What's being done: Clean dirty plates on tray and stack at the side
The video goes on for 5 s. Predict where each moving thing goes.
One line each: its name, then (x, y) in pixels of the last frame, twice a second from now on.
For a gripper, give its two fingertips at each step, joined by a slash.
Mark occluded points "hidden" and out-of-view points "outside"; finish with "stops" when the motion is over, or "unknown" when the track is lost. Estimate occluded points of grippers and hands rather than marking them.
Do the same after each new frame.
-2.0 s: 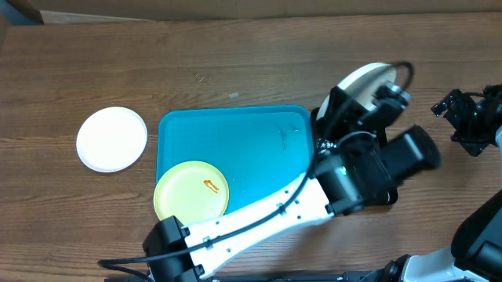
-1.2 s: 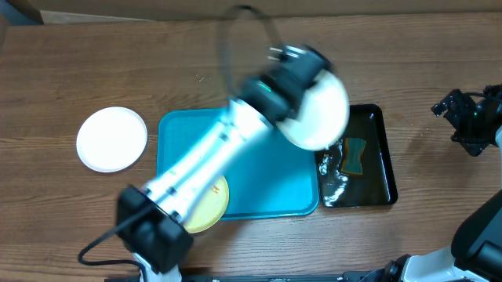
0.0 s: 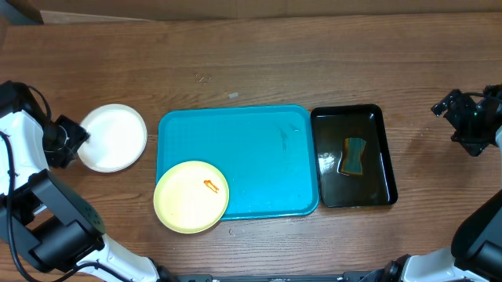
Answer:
yellow plate: (191, 197) (191, 197) (191, 197) (191, 197) (191, 197) (190, 199) (192, 184) (228, 152) (242, 150) (249, 150) (249, 151)
robot's left gripper: (79, 156)/(92, 140) (113, 154)/(123, 141) (132, 210)/(147, 194) (142, 222)/(151, 209) (152, 222)/(159, 212) (157, 221)/(160, 217) (167, 209)/(167, 208) (196, 165)/(196, 165) (208, 152)/(221, 149) (172, 151)/(181, 150) (150, 169)/(150, 169)

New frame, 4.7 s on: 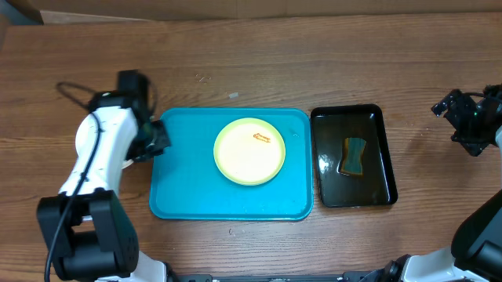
robot's left gripper: (152, 156)/(155, 155) (147, 174)/(147, 174) (144, 177)/(144, 177) (147, 184)/(148, 184) (153, 184)/(154, 183) (155, 157)/(166, 152) (210, 152)/(229, 146) (253, 167)/(269, 160) (234, 170)/(268, 153) (249, 165)/(272, 159) (235, 185)/(246, 174)

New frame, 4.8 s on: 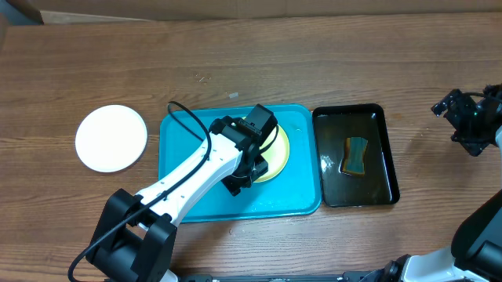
robot's left gripper: (236, 187)/(253, 175) (236, 182)/(245, 172) (239, 182)/(244, 177) (240, 183)/(245, 178) (239, 185)/(244, 180) (236, 183)/(238, 181) (234, 178)/(234, 178) (217, 165)/(217, 165) (211, 157)/(213, 156) (207, 157)/(224, 154) (209, 158)/(229, 154)
robot's right gripper: (432, 109)/(458, 137) (432, 109)/(458, 137) (432, 109)/(458, 137) (432, 109)/(458, 137) (432, 109)/(458, 137) (432, 109)/(458, 137) (432, 109)/(458, 137) (432, 109)/(458, 137) (432, 109)/(458, 137) (431, 109)/(456, 137) (394, 129)/(414, 147)

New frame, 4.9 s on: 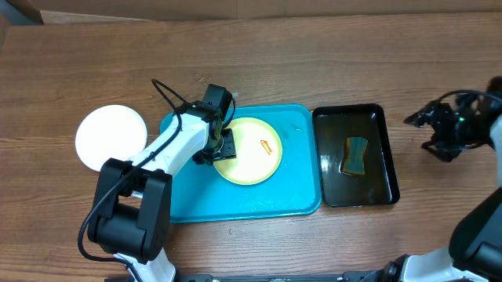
green and yellow sponge: (355, 156) (355, 156) (355, 157) (355, 163) (359, 166) (355, 165) stops
robot's left gripper: (209, 158)/(228, 154) (216, 160)/(221, 158) (216, 160)/(221, 158) (216, 160)/(221, 158) (216, 160)/(221, 159) (216, 160)/(221, 158) (216, 159)/(221, 158) (216, 159)/(221, 158) (214, 157)/(220, 155) (214, 155)/(218, 154) (215, 154)/(215, 154)
robot's right gripper: (402, 123)/(420, 145) (366, 147)/(394, 159) (343, 160)/(371, 168) (358, 174)/(358, 174) (345, 160)/(373, 165) (354, 169)/(360, 170) (348, 154)/(374, 158) (347, 150)/(366, 154) (348, 151)/(372, 155) (346, 158)/(369, 162) (354, 166)/(354, 166)

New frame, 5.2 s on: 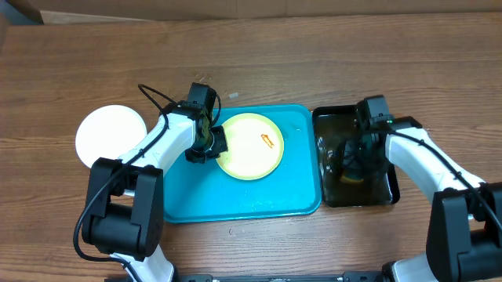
green and yellow sponge: (353, 166) (350, 158) (343, 153) (331, 140) (308, 129) (279, 142) (275, 145) (256, 138) (332, 125) (356, 145) (356, 152)
robot's right gripper: (354, 165)/(354, 165) (356, 158)/(356, 158) (352, 155)/(352, 155) (350, 146)/(350, 146) (301, 126)/(301, 126) (283, 140)/(283, 140) (281, 146)/(282, 146) (250, 149)/(250, 149) (334, 120)/(334, 120) (358, 146)/(358, 146) (351, 146)/(366, 148)

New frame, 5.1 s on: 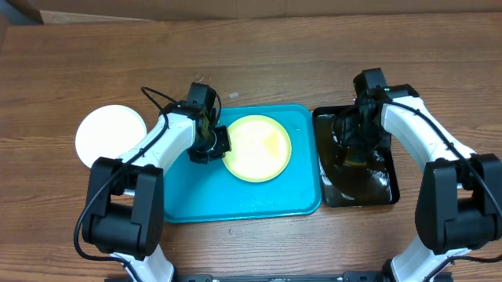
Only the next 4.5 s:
yellow plate: (256, 149) (256, 149) (256, 149) (256, 149) (256, 149) (256, 149) (255, 148) (255, 137) (259, 110) (313, 117)
robot's left gripper: (223, 155)/(223, 155) (223, 155)/(223, 155) (223, 155)/(223, 155) (223, 155)/(223, 155) (222, 155)/(223, 154) (221, 155)/(223, 154) (220, 155)/(224, 154) (221, 152)/(221, 152) (225, 109)/(225, 109) (284, 107)/(284, 107)
robot's right gripper: (347, 146)/(371, 148) (344, 146)/(368, 149) (341, 151)/(366, 155) (342, 155)/(369, 158) (346, 138)/(365, 140) (341, 134)/(367, 137) (366, 99)/(402, 112) (402, 103)/(436, 122) stops

